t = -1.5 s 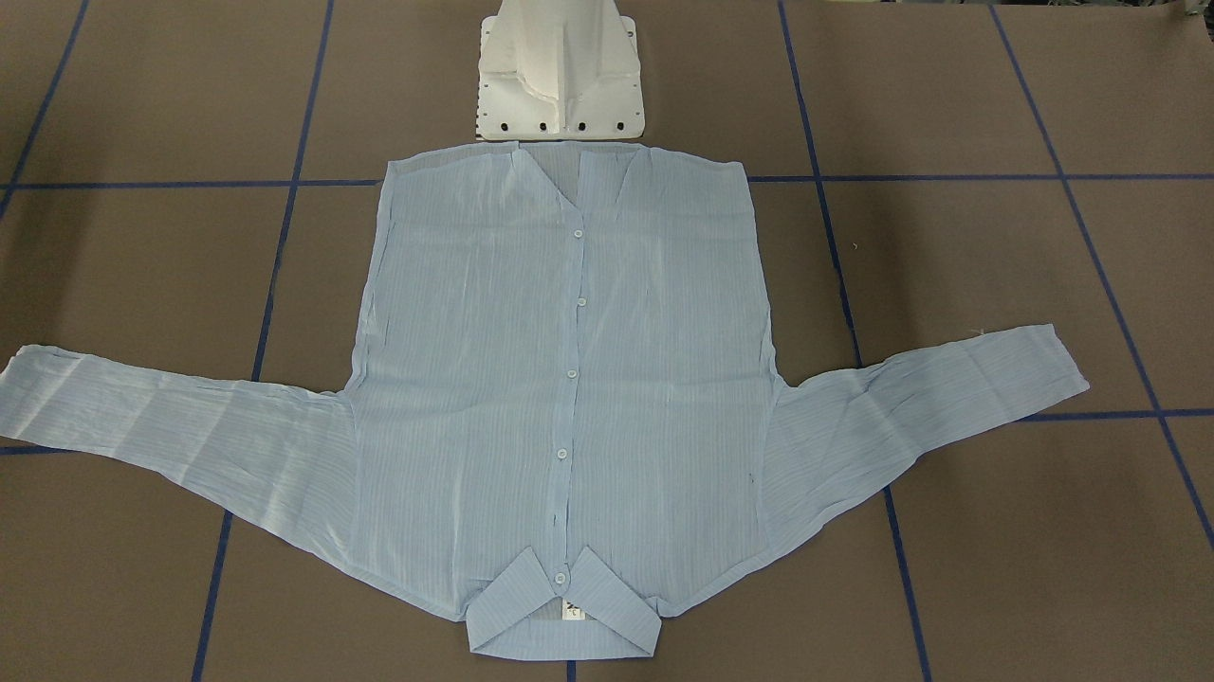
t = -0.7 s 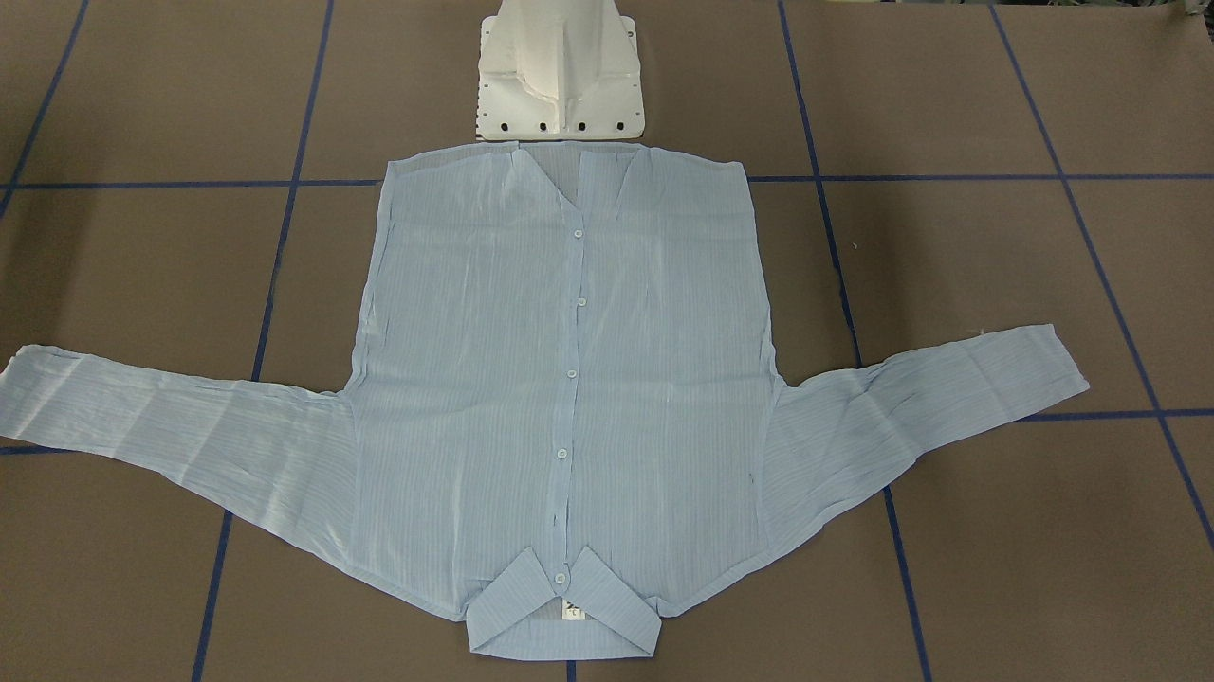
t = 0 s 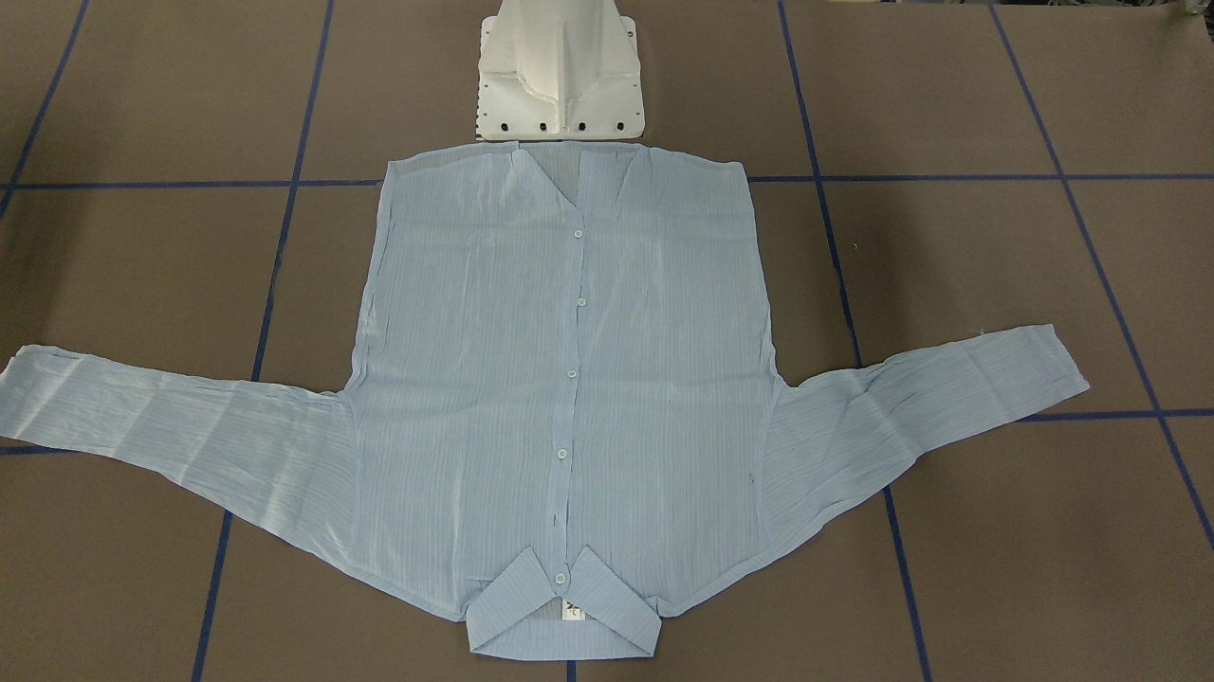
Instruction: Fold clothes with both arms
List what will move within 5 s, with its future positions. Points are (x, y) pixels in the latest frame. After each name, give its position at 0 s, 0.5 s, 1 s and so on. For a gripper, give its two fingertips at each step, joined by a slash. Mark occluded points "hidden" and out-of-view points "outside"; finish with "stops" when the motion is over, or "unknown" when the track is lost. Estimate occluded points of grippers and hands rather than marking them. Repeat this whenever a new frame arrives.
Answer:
robot's right gripper: outside outside (16, 373)/outside (32, 372)/outside (39, 362)/outside (39, 365)/outside (36, 368)/outside (25, 369)/(9, 372) (17, 371)/(16, 371) (42, 367)/(41, 367) (176, 357)/(175, 357)

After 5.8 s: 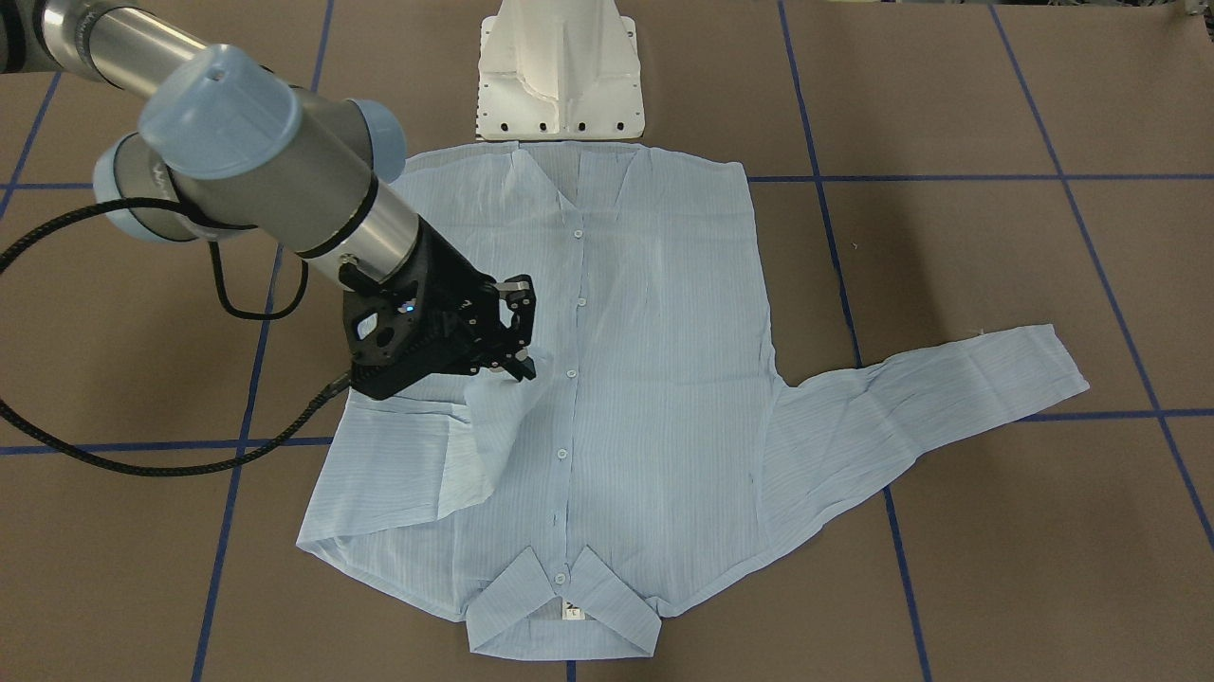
robot's left gripper: outside outside outside outside outside outside/(1167, 362) (1155, 369)/(1095, 371) (1113, 372)/(1060, 376) (1110, 372)/(1066, 376) (1102, 373)/(1066, 376) (1095, 374)/(1067, 376)
robot's right gripper: (525, 372)/(524, 372) (600, 393)/(599, 393) (662, 408)/(662, 408) (715, 396)/(676, 412) (716, 380)/(647, 406) (602, 371)/(525, 389) (424, 352)/(343, 376) (339, 348)/(256, 376) stops

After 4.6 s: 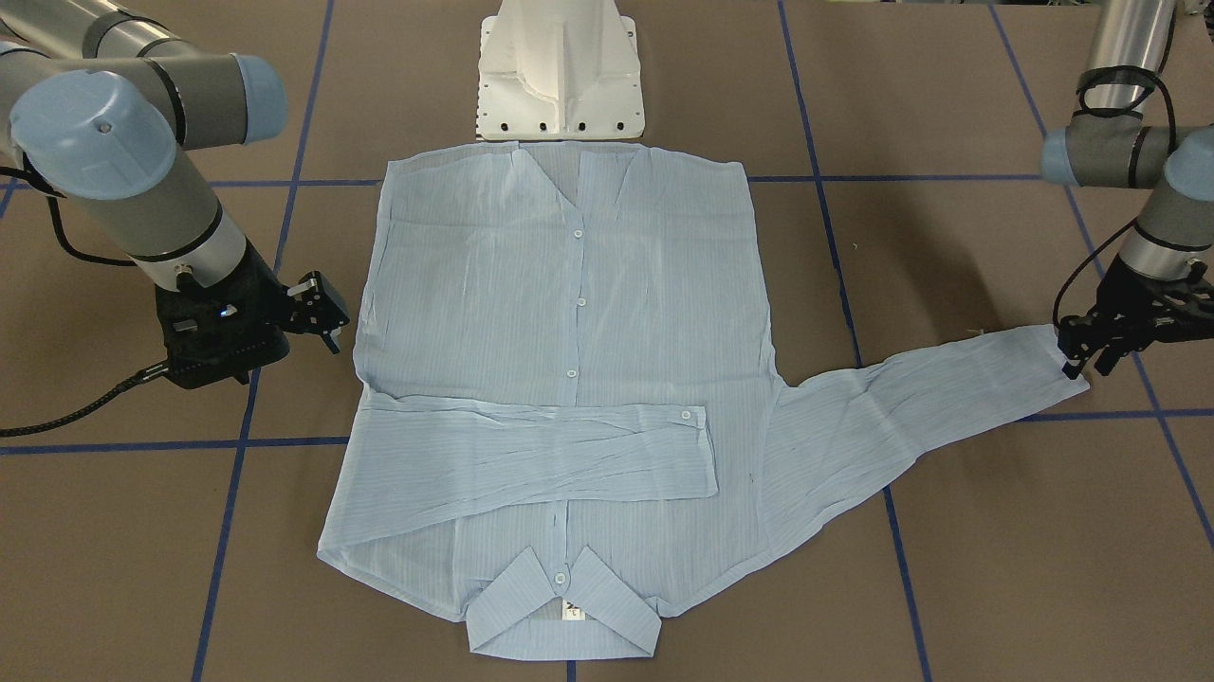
light blue button-up shirt: (605, 394) (605, 394) (605, 394) (605, 394) (604, 394) (601, 394) (598, 394) (586, 394) (574, 394) (562, 394) (561, 394)
robot's left gripper: (1100, 373)/(1066, 376) (1093, 373)/(1066, 376) (1088, 373)/(1062, 375) (1080, 373)/(1061, 375) (1068, 374)/(1068, 374) (1057, 370)/(1056, 370) (1005, 363)/(1005, 363) (916, 357)/(915, 357) (796, 323)/(795, 323) (708, 289)/(707, 289) (655, 310)/(654, 310)
robot's right gripper: (333, 349)/(251, 377) (332, 349)/(249, 377) (330, 350)/(247, 378) (327, 350)/(245, 378) (327, 350)/(244, 377) (325, 350)/(243, 377) (313, 339)/(231, 366) (289, 325)/(206, 350) (274, 324)/(192, 347) stops

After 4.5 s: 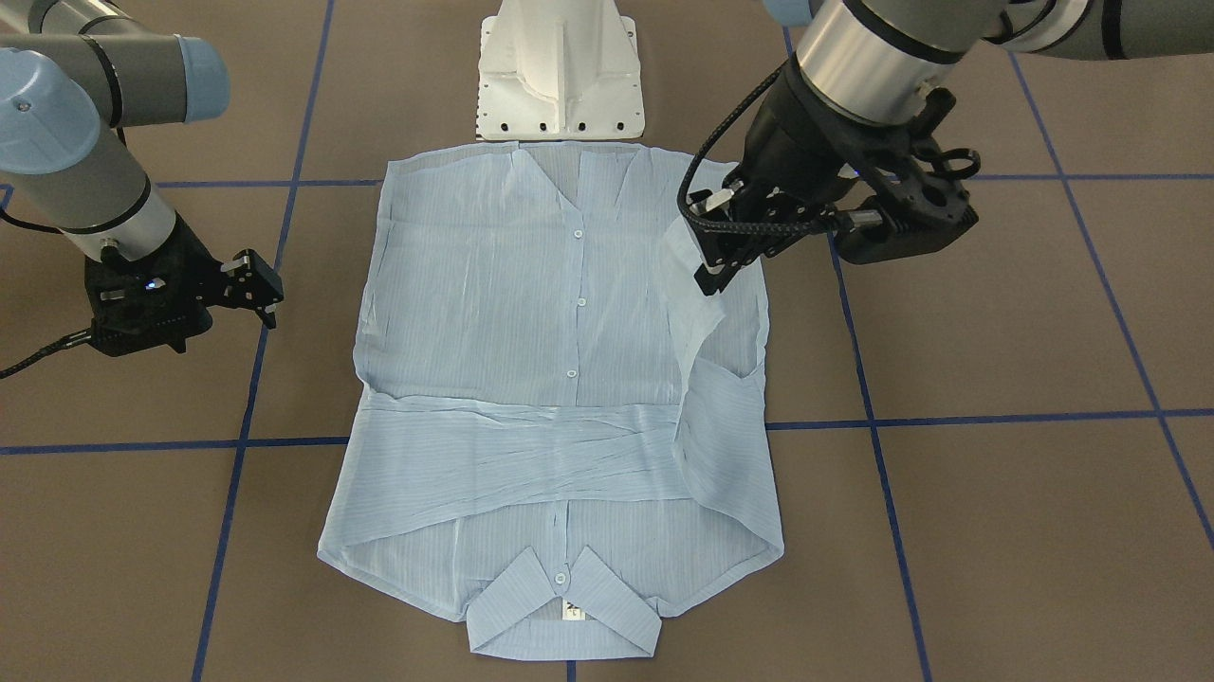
robot's left gripper: (707, 289)/(707, 289) (655, 311)/(654, 311) (562, 375)/(561, 375) (491, 410)/(491, 410) (455, 398)/(447, 401) (465, 383)/(407, 394) (588, 357)/(520, 362) (708, 292)/(642, 290) (768, 252)/(703, 248) stops
robot's right gripper: (270, 324)/(188, 346) (269, 324)/(187, 346) (269, 325)/(186, 347) (269, 325)/(187, 347) (246, 320)/(164, 340) (230, 315)/(149, 333) (272, 298)/(197, 316) (373, 246)/(307, 258) (438, 196)/(379, 202) (417, 182)/(359, 186) (413, 178)/(361, 181)

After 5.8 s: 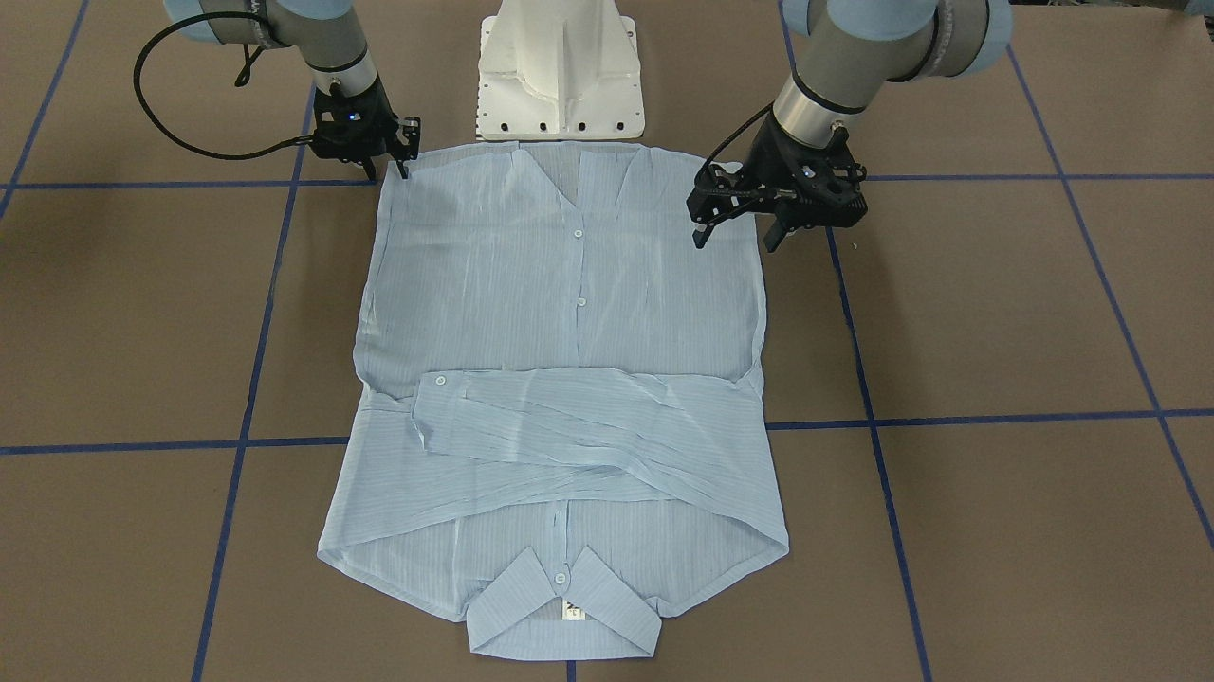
robot's left gripper: (763, 250)/(698, 246) (764, 251)/(699, 247) (766, 254)/(701, 250) (772, 242)/(710, 243) (769, 207)/(718, 213) (754, 179)/(713, 184) (749, 173)/(713, 177) (748, 175)/(716, 179) (740, 177)/(725, 179) stops
robot's right gripper: (406, 176)/(373, 178) (394, 175)/(386, 175) (394, 171)/(394, 171) (404, 170)/(404, 170) (408, 172)/(408, 172) (408, 174)/(408, 174) (407, 175)/(407, 175) (406, 177)/(406, 177) stops

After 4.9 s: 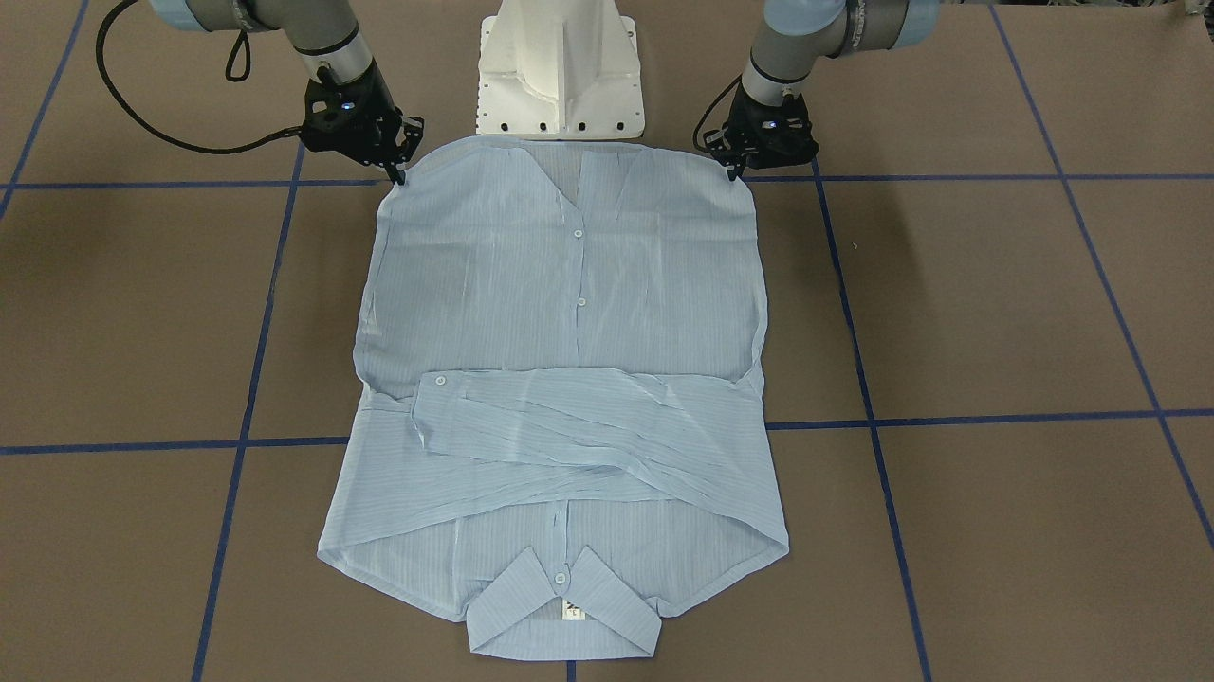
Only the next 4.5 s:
light blue button-up shirt: (561, 394) (561, 395) (561, 397) (561, 403) (560, 428) (560, 453) (560, 463) (560, 472) (560, 482) (561, 486)
robot's left gripper: (732, 179)/(731, 179) (730, 179)/(730, 179) (742, 184)/(741, 184) (753, 196)/(752, 196) (752, 223)/(751, 223) (769, 291)/(768, 291) (797, 369)/(796, 369) (788, 460)/(788, 460) (780, 502)/(780, 502) (793, 522)/(793, 523)
robot's right gripper: (401, 183)/(400, 183) (394, 185)/(393, 185) (385, 194)/(385, 194) (352, 216)/(352, 216) (341, 245)/(340, 245) (366, 302)/(366, 302) (338, 401)/(338, 401) (324, 482)/(324, 482) (311, 507)/(311, 507) (322, 527)/(322, 527)

